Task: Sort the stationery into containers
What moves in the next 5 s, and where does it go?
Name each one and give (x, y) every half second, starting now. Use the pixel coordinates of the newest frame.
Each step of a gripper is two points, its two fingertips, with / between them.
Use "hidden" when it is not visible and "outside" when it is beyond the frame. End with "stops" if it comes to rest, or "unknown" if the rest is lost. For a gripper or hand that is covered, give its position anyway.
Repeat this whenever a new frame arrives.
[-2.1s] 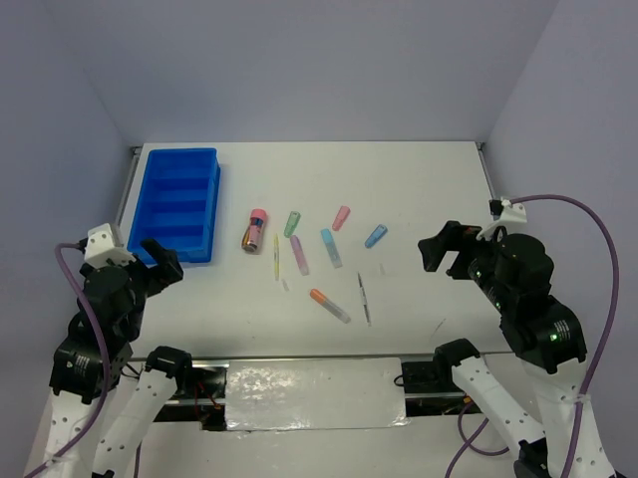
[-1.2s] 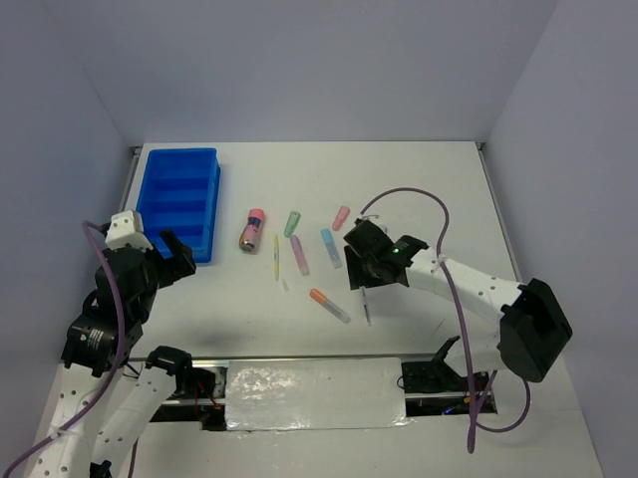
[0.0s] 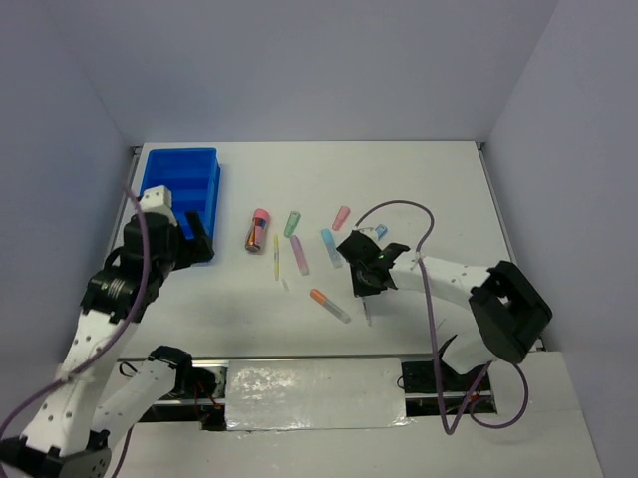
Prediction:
dark pen with clear barrel: (364, 299) (384, 269) (387, 279) (386, 284) (383, 285) (379, 286) (360, 292) (335, 297) (308, 303) (308, 300) (309, 296)
clear pen cap: (285, 285) (285, 285) hidden hidden hidden hidden hidden hidden (301, 244) (304, 247) (304, 250)
robot's left gripper: (174, 248)/(210, 240) (253, 266)/(284, 265) (270, 283)/(297, 275) (273, 288)/(292, 280) (276, 287)/(291, 281) (281, 286)/(285, 284) (288, 291)/(290, 290) (300, 247)/(302, 246) (302, 244)/(303, 244) (305, 247)/(306, 247) (304, 251)/(306, 252)
robot's right gripper: (363, 292)/(363, 292) (383, 263)/(383, 263) (387, 276)/(387, 276) (387, 281)/(387, 281) (382, 282)/(382, 282) (380, 284)/(380, 284) (370, 283)/(370, 283) (330, 300)/(330, 300) (308, 300)/(308, 300) (308, 297)/(308, 297) (308, 294)/(308, 294)

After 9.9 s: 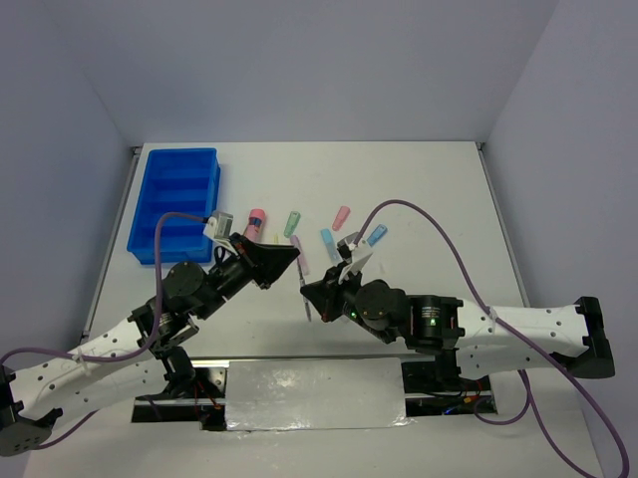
dark pen with clear barrel: (303, 289) (303, 285) (304, 278) (304, 275) (298, 278) (300, 285) (299, 289) (302, 286) (304, 285) (308, 283) (307, 270)
clear pen cap: (296, 251) (297, 252) (297, 249) (294, 250) (286, 250) (292, 258) (291, 264) (295, 260) (298, 258) (299, 257) (297, 249)
robot's left gripper: (296, 248)/(298, 249) (297, 249)/(299, 249) (297, 246)/(298, 247) (296, 248)/(305, 255) (305, 256)/(307, 258) (312, 266)/(313, 268) (307, 252)/(320, 279) (293, 236)/(308, 258) (307, 249)/(308, 251) (308, 250)/(310, 252) (305, 240)/(306, 242)
robot's right gripper: (304, 286)/(304, 286) (303, 281)/(303, 281) (303, 272)/(303, 272) (304, 272)/(304, 272) (297, 275)/(297, 275) (293, 283)/(294, 281) (293, 287)/(294, 285) (296, 284)/(297, 283) (299, 284)/(300, 282) (302, 280)/(303, 279) (301, 266)/(302, 264)

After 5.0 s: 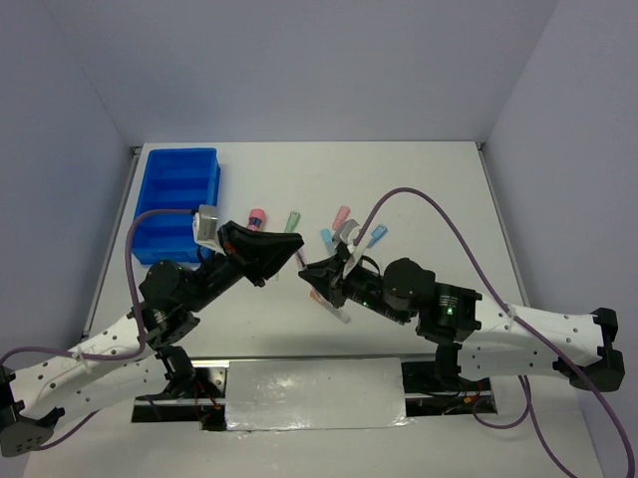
dark pen with clear barrel: (307, 270) (309, 263) (302, 257) (295, 260) (292, 263) (253, 248) (188, 230) (170, 230) (174, 238) (177, 248) hidden
clear pen cap: (297, 249) (296, 246) (290, 236) (284, 235) (281, 237) (235, 224) hidden hidden hidden hidden hidden
robot's left gripper: (305, 241)/(306, 242) (303, 237)/(304, 238) (294, 238)/(301, 245) (273, 231)/(287, 242) (292, 244)/(297, 248) (265, 236)/(265, 236) (153, 206)/(153, 206) (156, 224)/(156, 224) (154, 234)/(156, 228) (139, 226)/(150, 194) (240, 237)/(270, 228)
robot's right gripper: (301, 267)/(302, 265) (303, 259)/(305, 257) (295, 253)/(296, 251) (287, 257)/(288, 255) (284, 261)/(285, 259) (283, 278)/(307, 250) (323, 271)/(352, 253) (331, 280)/(359, 263) (331, 283)/(358, 265) (331, 284)/(359, 267) (357, 254)/(390, 251)

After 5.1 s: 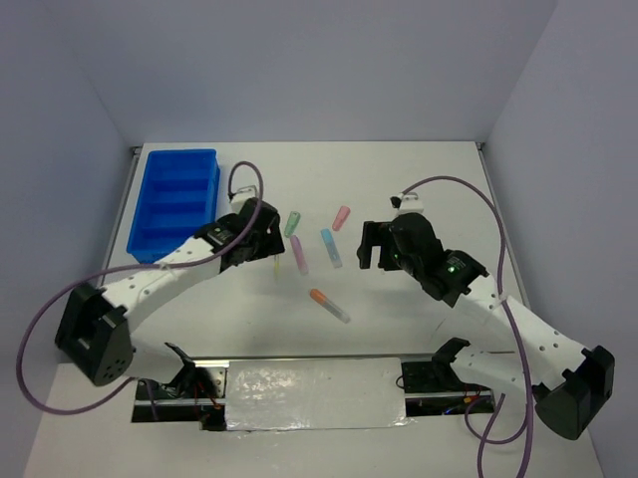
thin yellow pen: (276, 257) (276, 257) (275, 258) (273, 261) (270, 263) (257, 273) (259, 276) (269, 277) (304, 279) (310, 278) (310, 279)
clear pen cap: hidden hidden hidden (382, 269) (382, 269) (382, 269) hidden hidden (356, 235) (333, 237) (321, 240)
robot's left gripper: (248, 250)/(276, 244) (261, 265)/(280, 263) (269, 259)/(277, 258) (271, 273)/(271, 273) (270, 267)/(270, 267) (258, 276)/(258, 276) (259, 279)/(259, 279) (266, 279)/(266, 279) (303, 282)/(303, 282) (309, 282)/(309, 282) (309, 284)/(309, 284)
robot's right gripper: (359, 252)/(393, 250) (356, 262)/(388, 259) (353, 266)/(384, 260) (354, 256)/(384, 253) (368, 256)/(389, 255) (375, 267)/(389, 266) (384, 266)/(384, 266) (377, 247)/(377, 247) (360, 228)/(360, 228) (337, 230)/(337, 230) (324, 235)/(324, 235)

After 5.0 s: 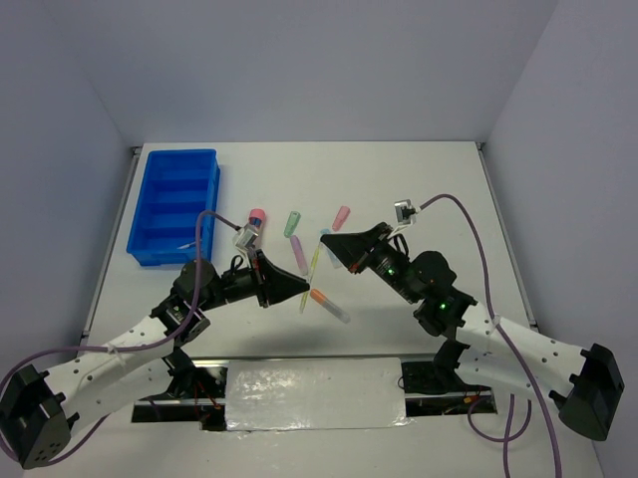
thin yellow pen: (310, 279) (308, 280) (308, 277) (307, 274) (306, 273) (302, 271) (301, 264) (298, 269) (294, 273) (292, 277) (291, 280)
clear pen cap: (321, 240) (320, 239) (318, 239) (315, 240) (313, 241) (311, 242) (307, 234) (302, 239) (297, 244) (296, 249) hidden
robot's left gripper: (308, 284)/(308, 284) (307, 286)/(307, 286) (306, 284)/(306, 284) (306, 278)/(306, 278) (305, 277)/(305, 277) (299, 274)/(299, 274) (303, 270)/(303, 270) (305, 271)/(306, 274) (309, 278)/(310, 280) (306, 284)/(307, 287) (307, 289)/(307, 292)
robot's right gripper: (324, 235)/(324, 235) (322, 233)/(322, 233) (320, 234)/(320, 234) (316, 237)/(316, 237) (313, 239)/(313, 239) (308, 249)/(311, 247) (302, 263)/(308, 258) (302, 258)/(302, 257) (291, 264)/(292, 264) (286, 262)/(298, 244) (284, 249)/(286, 246)

